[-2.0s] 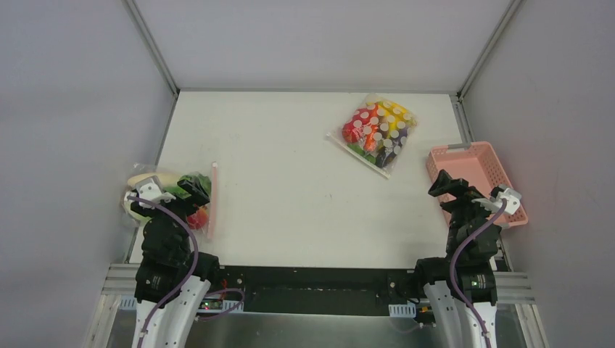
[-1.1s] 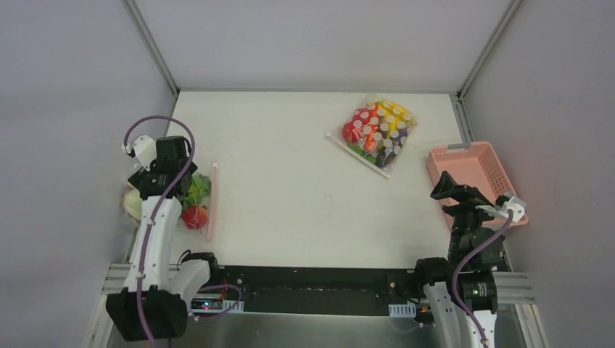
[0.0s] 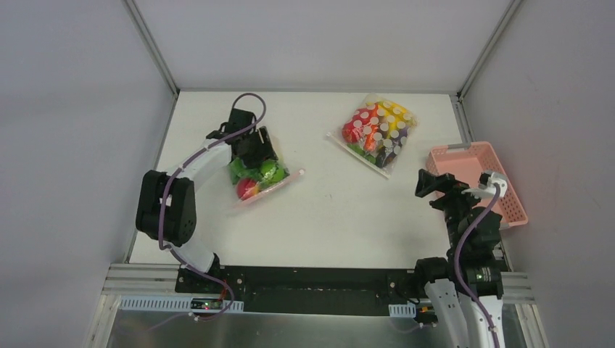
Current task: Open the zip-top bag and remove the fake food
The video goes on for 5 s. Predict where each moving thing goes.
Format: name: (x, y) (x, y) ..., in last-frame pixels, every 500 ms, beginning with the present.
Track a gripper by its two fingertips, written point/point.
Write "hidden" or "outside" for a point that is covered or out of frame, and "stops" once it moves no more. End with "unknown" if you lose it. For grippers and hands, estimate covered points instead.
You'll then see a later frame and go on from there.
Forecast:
clear zip-top bag with pink zipper: (259, 171) (282, 171) (283, 171) (283, 171) (289, 167) (299, 167) stops
small green toy watermelon: (272, 171) (297, 178) (297, 178) (297, 178) (296, 180) (292, 182) (284, 182) stops
red toy apple: (248, 188) (273, 194) (273, 194) (273, 194) (272, 185) (273, 174) (267, 172) stops
green toy cabbage: (240, 161) (266, 159) (266, 159) (266, 159) (277, 153) (297, 150) stops
white toy radish: (266, 147) (287, 148) (287, 148) (287, 148) (303, 150) (322, 161) (319, 166) stops
green toy grapes: (279, 174) (303, 181) (304, 181) (304, 181) (306, 185) (301, 191) (294, 192) stops
robot's left gripper: (263, 164)/(277, 158) (275, 161)/(292, 156) (255, 200)/(272, 193) (259, 203)/(273, 194) (265, 198)/(266, 197) (260, 174)/(268, 170) (263, 203)/(272, 194) (288, 208)/(296, 199) (293, 207)/(297, 202) (298, 205)/(299, 204) (298, 203)/(298, 202)
robot's right gripper: (422, 170)/(449, 179) (389, 171)/(411, 183) (343, 172)/(356, 183) (325, 166)/(332, 173) (326, 185)/(326, 185) (309, 205)/(309, 205) (301, 200)/(301, 200) (299, 198)/(302, 201) (302, 203)/(305, 206) stops

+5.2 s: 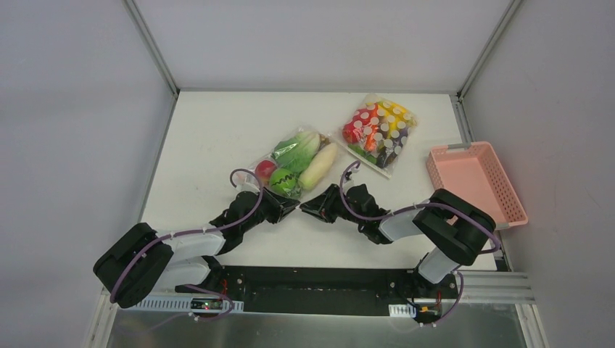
robot's left gripper: (298, 202)/(298, 200) (297, 201)/(297, 200) (297, 200)/(297, 199) (297, 199)/(298, 198) (296, 199)/(296, 198) (286, 195)/(286, 194) (277, 195)/(278, 194) (286, 195)/(287, 193) (290, 195)/(291, 193) (289, 195)/(289, 194) (278, 193)/(279, 192)
robot's right gripper: (300, 205)/(302, 208) (301, 206)/(302, 208) (298, 206)/(299, 207) (298, 205)/(298, 206) (298, 205)/(298, 205) (307, 204)/(307, 204) (311, 202)/(313, 204) (294, 203)/(299, 209) (292, 200)/(294, 203) (297, 203)/(297, 203) (313, 201)/(313, 201)

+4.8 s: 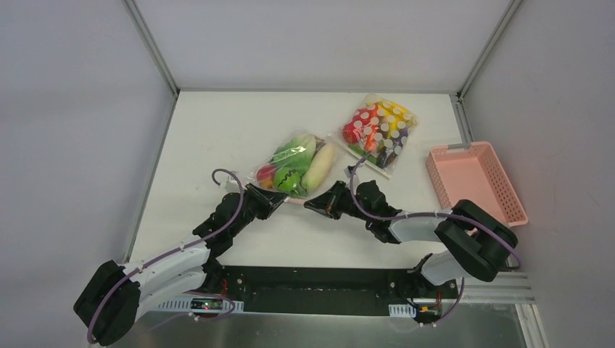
clear zip-top bag with pink zipper: (297, 166) (303, 169) (306, 171) (310, 175) stops
small green toy watermelon: (287, 180) (300, 183) (307, 184) (316, 188) (318, 189) (318, 189) hidden hidden (318, 189) stops
red toy apple: (267, 177) (277, 184) (284, 187) (292, 195) (293, 197) hidden (292, 196) stops
green toy grapes: (297, 187) (309, 187) (316, 187) (324, 192) (326, 193) (326, 193) hidden hidden hidden hidden hidden
robot's left gripper: (283, 193)/(284, 192) (267, 193)/(268, 192) (256, 199)/(257, 198) (237, 194)/(252, 186) (267, 188)/(293, 198) (295, 183)/(314, 207) (305, 184)/(315, 207) (308, 184)/(317, 206) (311, 187)/(319, 210) (309, 187)/(317, 208) (305, 193)/(309, 202)
robot's right gripper: (305, 203)/(305, 203) (328, 197)/(328, 197) (341, 197)/(341, 197) (343, 188)/(359, 194) (347, 188)/(370, 193) (366, 181)/(391, 190) (379, 179)/(404, 189) (381, 182)/(405, 193) stops

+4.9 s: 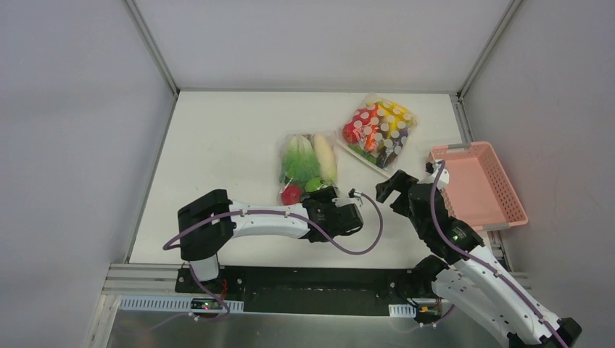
clear zip-top bag with pink zipper: (310, 176) (310, 175) (313, 178) (314, 179) (312, 177) (307, 176) (299, 174) (293, 174) stops
small green toy watermelon: (318, 189) (319, 195) (329, 211) (329, 209) (328, 208) (325, 206) (316, 200) (310, 195) (343, 174) (420, 154) (451, 155)
red toy apple: (292, 196) (292, 194) (301, 201) (304, 202) (303, 200) (300, 198) (291, 196) (283, 194) stops
green toy cabbage: (300, 161) (300, 161) (303, 164) (302, 164) (301, 164) (294, 164) (285, 163) (279, 168) stops
white toy radish: (326, 159) (326, 159) (327, 160) (327, 160) (325, 159) (319, 158) (310, 155) (304, 156) stops
green toy grapes: hidden hidden hidden hidden (329, 195) (325, 193) hidden (307, 183) stops
robot's left gripper: (305, 192)/(311, 204) (307, 192)/(307, 193) (320, 182)/(320, 183) (321, 185)/(321, 185) (323, 189)/(323, 190) (316, 190)/(317, 190) (303, 189)/(304, 189) (296, 179)/(296, 179) (296, 179)/(296, 179) (292, 177)/(293, 177) (291, 176)/(292, 176)
robot's right gripper: (379, 186)/(403, 196) (372, 185)/(396, 195) (358, 194)/(379, 197) (336, 217)/(352, 213) (322, 218)/(340, 210) (317, 210)/(339, 202) (306, 197)/(324, 189) (301, 200)/(318, 189) (324, 185)/(343, 178) (417, 144)/(440, 157) (451, 149)/(466, 167)

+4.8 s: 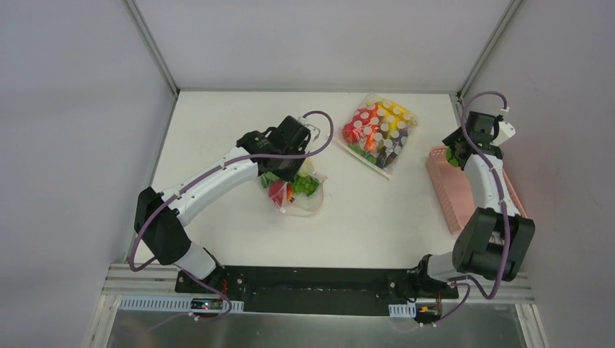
small green toy watermelon: (455, 155) (445, 154) (442, 156) (447, 161) (454, 159) (449, 160) (451, 160) stops
red toy apple: (281, 193) (279, 193) (279, 192) (279, 192) (279, 193) (279, 194) (281, 195) (283, 197) (282, 199) (288, 199) (302, 199)
robot's left gripper: (292, 176)/(292, 176) (291, 175)/(292, 175) (291, 175)/(292, 176) (291, 175)/(291, 176) (291, 176)/(292, 177) (293, 179)/(294, 179) (299, 184)/(299, 184) (299, 185)/(300, 186) (300, 188)/(301, 189) (298, 187)/(299, 187) (296, 184)/(296, 184)
robot's right gripper: (453, 144)/(469, 163) (437, 148)/(451, 166) (436, 143)/(452, 162) (434, 145)/(451, 166) (409, 135)/(429, 153) (332, 177)/(346, 183) (296, 196)/(308, 194) (284, 200)/(297, 193) (279, 206)/(289, 193) (285, 205)/(295, 194) (297, 202)/(308, 192)

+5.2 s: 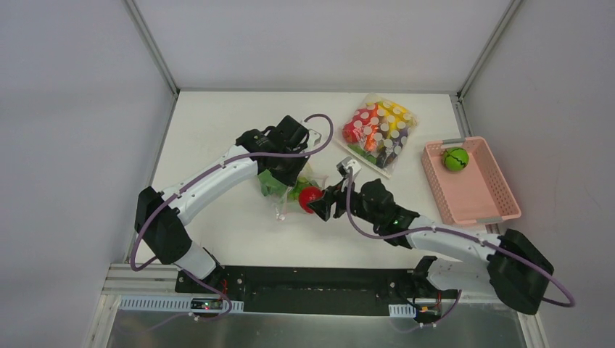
red toy apple: (310, 199) (395, 160) hidden (440, 162) (440, 165) stops
robot's right gripper: (308, 202)/(320, 193) (388, 159)/(407, 163) (449, 154)/(464, 167) (436, 152)/(450, 165) (434, 143)/(454, 161) (375, 144)/(397, 151) (324, 200)/(338, 180) (308, 210)/(312, 192) (304, 201)/(305, 188) (301, 197)/(301, 186) (302, 189)/(302, 189)

